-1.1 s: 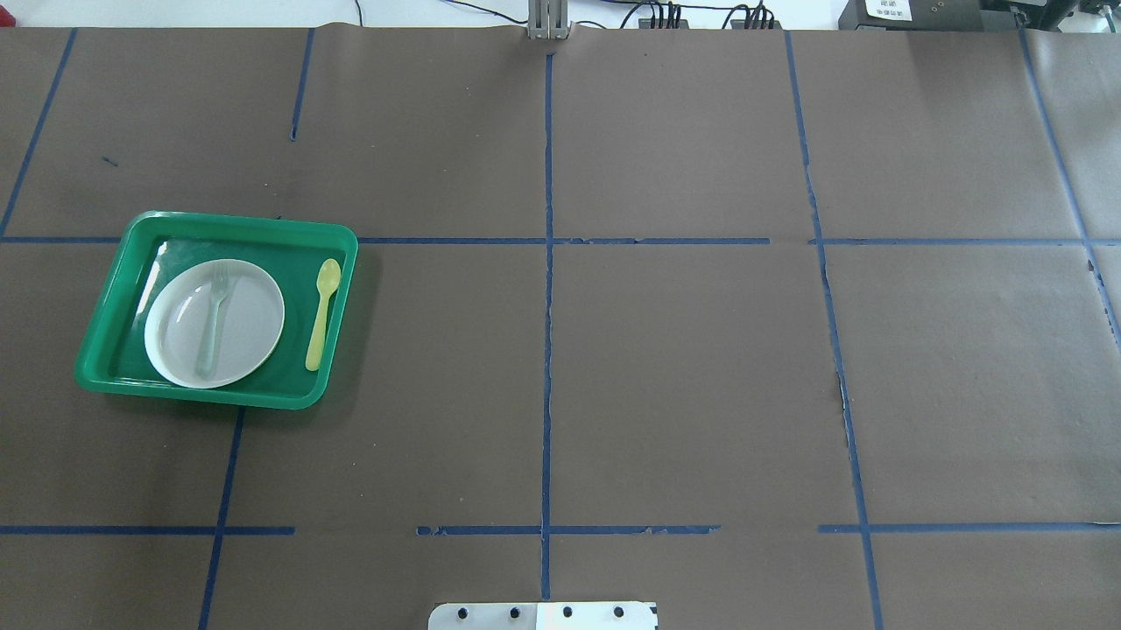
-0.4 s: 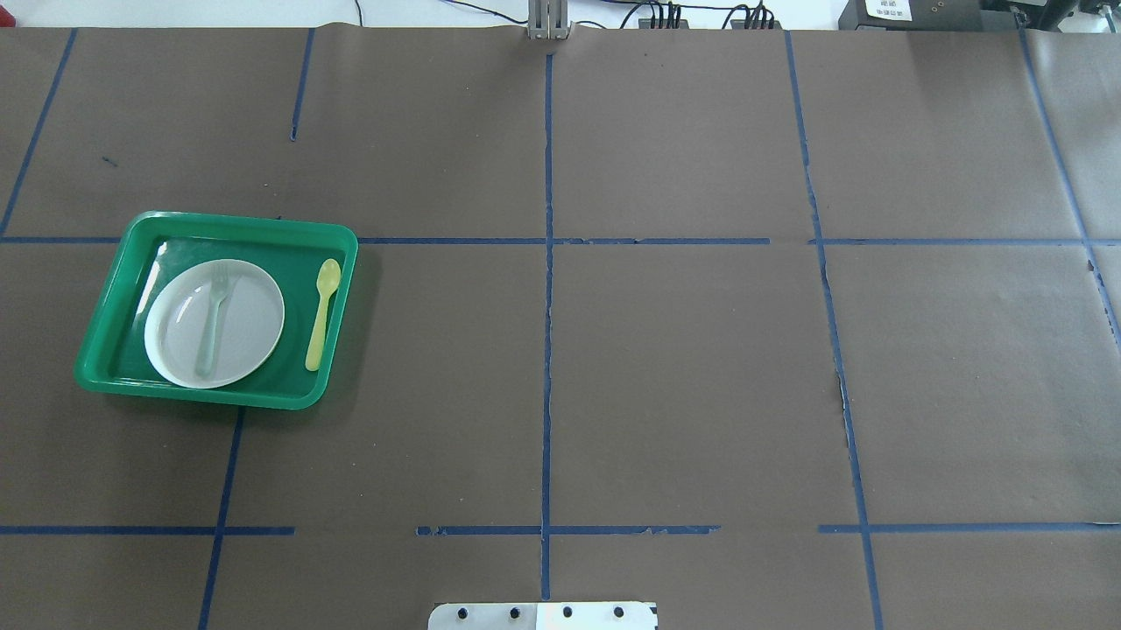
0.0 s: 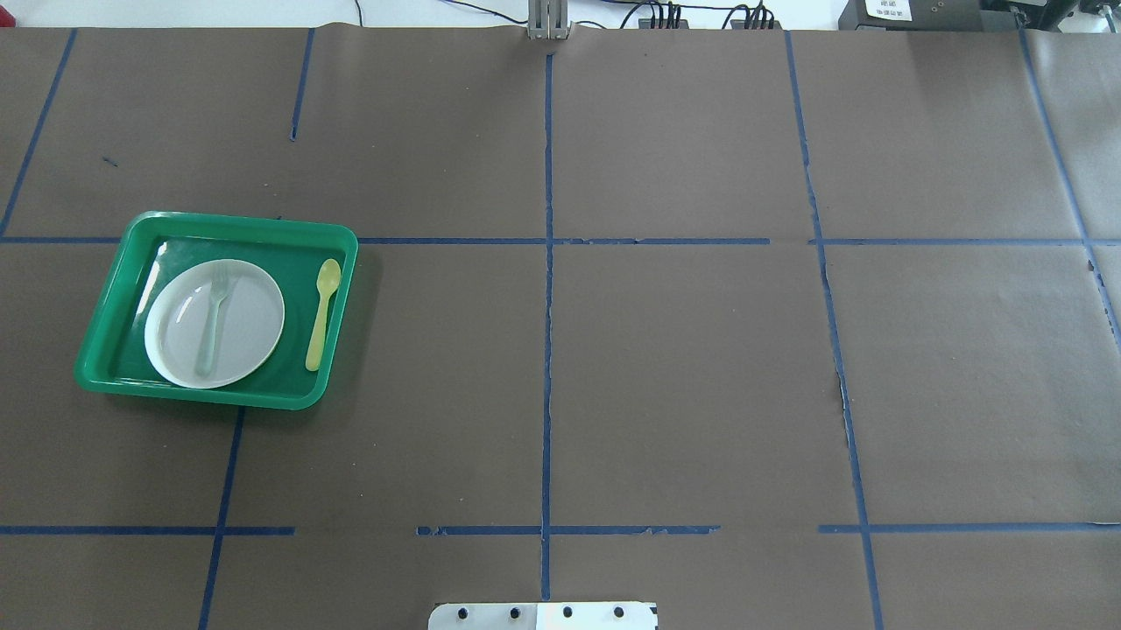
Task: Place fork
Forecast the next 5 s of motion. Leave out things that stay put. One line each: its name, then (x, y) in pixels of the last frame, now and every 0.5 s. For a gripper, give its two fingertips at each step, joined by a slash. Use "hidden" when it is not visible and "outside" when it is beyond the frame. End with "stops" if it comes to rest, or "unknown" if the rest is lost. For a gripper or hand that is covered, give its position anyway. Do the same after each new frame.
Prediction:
pale green plastic fork: (212, 322) (212, 322) (212, 322) (212, 322) (212, 322) (212, 322) (210, 322) (209, 320) (205, 319) (175, 315) (130, 300)
robot's left gripper: outside (82, 249)/(152, 254) (160, 281)/(226, 286) (179, 299)/(239, 303) (187, 304)/(235, 307) (188, 306)/(231, 309) (192, 308)/(230, 311) (206, 310)/(219, 311) (207, 306)/(217, 307) (188, 311)/(198, 312) (123, 289)/(133, 291)

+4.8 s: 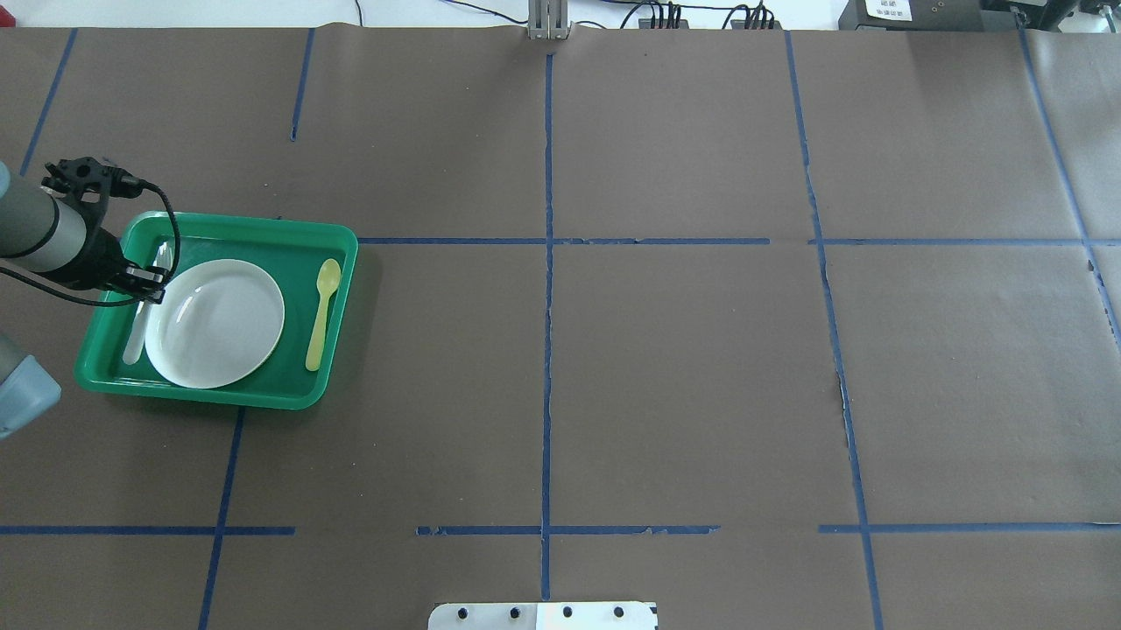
pale green plastic fork: (147, 303) (111, 296) (116, 296) (128, 301) (140, 306) stops
robot's left gripper: (149, 296)/(159, 297) (106, 289)/(117, 291) (114, 287)/(124, 289) (109, 286)/(134, 291) (75, 260)/(141, 273) outside/(15, 187) outside outside outside stops

